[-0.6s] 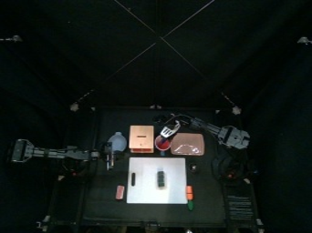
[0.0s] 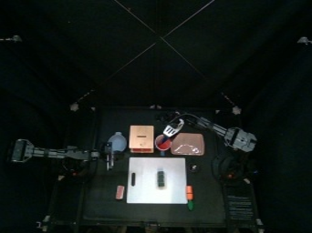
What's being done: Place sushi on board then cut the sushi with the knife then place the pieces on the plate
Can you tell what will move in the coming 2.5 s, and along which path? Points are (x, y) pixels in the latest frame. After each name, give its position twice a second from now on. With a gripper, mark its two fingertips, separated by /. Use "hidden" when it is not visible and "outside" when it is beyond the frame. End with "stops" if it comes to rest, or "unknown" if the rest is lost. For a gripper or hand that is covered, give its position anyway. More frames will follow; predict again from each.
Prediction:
red plastic knife: (167, 140) (169, 143) (167, 152) (166, 160) (165, 164) (164, 166)
left gripper: (125, 157)/(125, 155) (127, 156)/(127, 154) (131, 155)/(131, 152) (136, 158)/(135, 153) (145, 165)/(144, 158) (150, 170)/(149, 161)
right gripper: (168, 134)/(170, 135) (173, 139)/(175, 141) (174, 150)/(175, 153) (174, 159)/(174, 161) (173, 162)/(173, 165) (173, 164)/(173, 167)

